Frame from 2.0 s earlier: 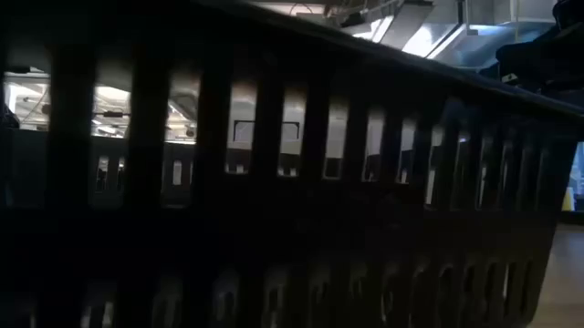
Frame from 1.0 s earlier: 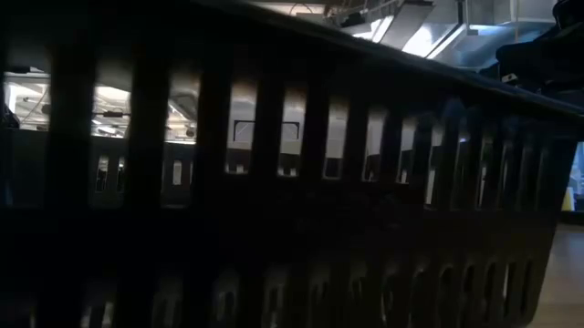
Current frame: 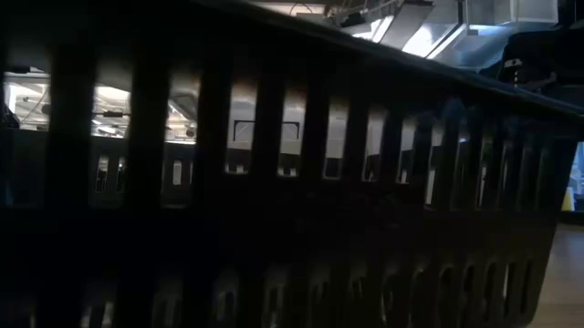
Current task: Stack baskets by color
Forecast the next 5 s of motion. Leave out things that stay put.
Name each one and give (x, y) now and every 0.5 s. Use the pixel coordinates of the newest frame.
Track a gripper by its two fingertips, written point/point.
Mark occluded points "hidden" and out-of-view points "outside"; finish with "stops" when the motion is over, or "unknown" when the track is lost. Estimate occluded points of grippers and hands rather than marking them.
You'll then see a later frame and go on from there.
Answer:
right gripper: outside outside outside outside outside outside (506, 44)/(546, 26) (513, 96)/(552, 83) (485, 132)/(524, 129) (455, 155)/(489, 154) (443, 169)/(461, 169)

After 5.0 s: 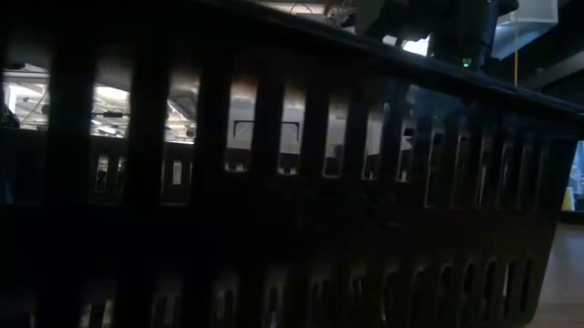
beige basket: hidden hidden hidden hidden hidden hidden (238, 116) (263, 128) (283, 138) (283, 142) (283, 146)
right gripper: (443, 169)/(461, 169) (426, 133)/(445, 133) (392, 98)/(411, 98) (318, 66)/(336, 66) (250, 59)/(268, 59) (251, 84)/(269, 84) (270, 113)/(288, 113) (295, 128)/(311, 128) (309, 135)/(327, 135) (282, 106)/(309, 106) (255, 77)/(292, 77)

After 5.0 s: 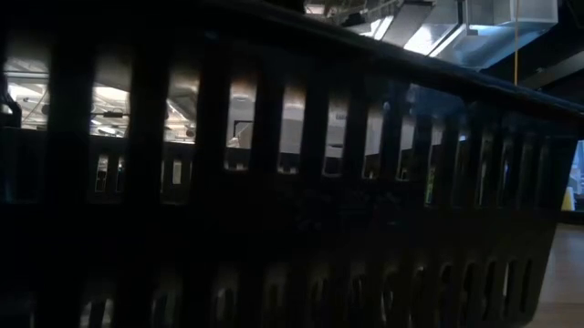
left gripper: outside outside outside outside outside outside outside (178, 100)/(214, 96) (177, 110)/(214, 107) (176, 127)/(214, 125) (174, 144)/(214, 143)

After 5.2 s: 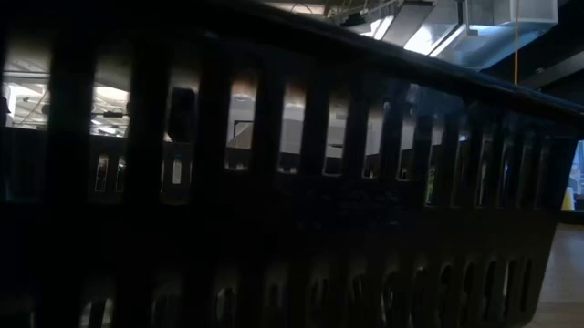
beige basket: (274, 150) (274, 150) (274, 150) (268, 146) (249, 125) (260, 112) (258, 103) (243, 97) (209, 104) (202, 121) (201, 132)
left gripper: (173, 150)/(214, 150) (185, 159)/(211, 159) (189, 159)/(208, 159) (192, 149)/(205, 149) (195, 99)/(209, 99) (215, 74)/(229, 74) (240, 59)/(254, 59) (248, 62)/(262, 62) (236, 76)/(250, 76) (233, 89)/(246, 89) (234, 99)/(251, 112)

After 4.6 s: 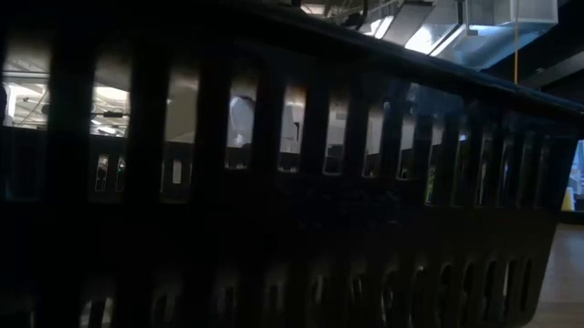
beige basket: (201, 123) (201, 134) (202, 142) stops
left gripper: (233, 91)/(246, 91) (234, 101)/(252, 117) (235, 108)/(255, 132) outside outside outside outside outside outside outside outside

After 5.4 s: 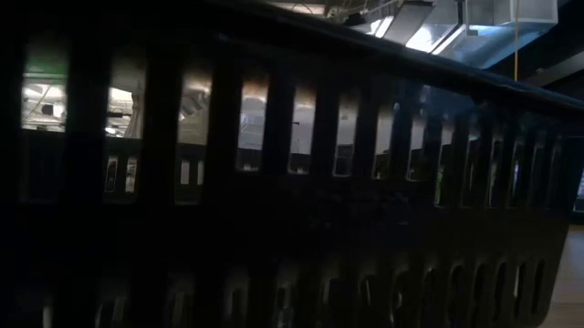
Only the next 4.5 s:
green basket: (59, 41) (260, 18) (308, 64) (328, 114) (323, 130) (317, 135) (319, 142) (322, 149) (325, 148) (332, 144)
left gripper: outside outside (278, 55)/(292, 55) (297, 98)/(310, 98) (297, 109)/(310, 109) (297, 114)/(310, 114) (291, 123)/(307, 123) (285, 131)/(304, 131) (283, 130)/(309, 133) (288, 100)/(320, 108)

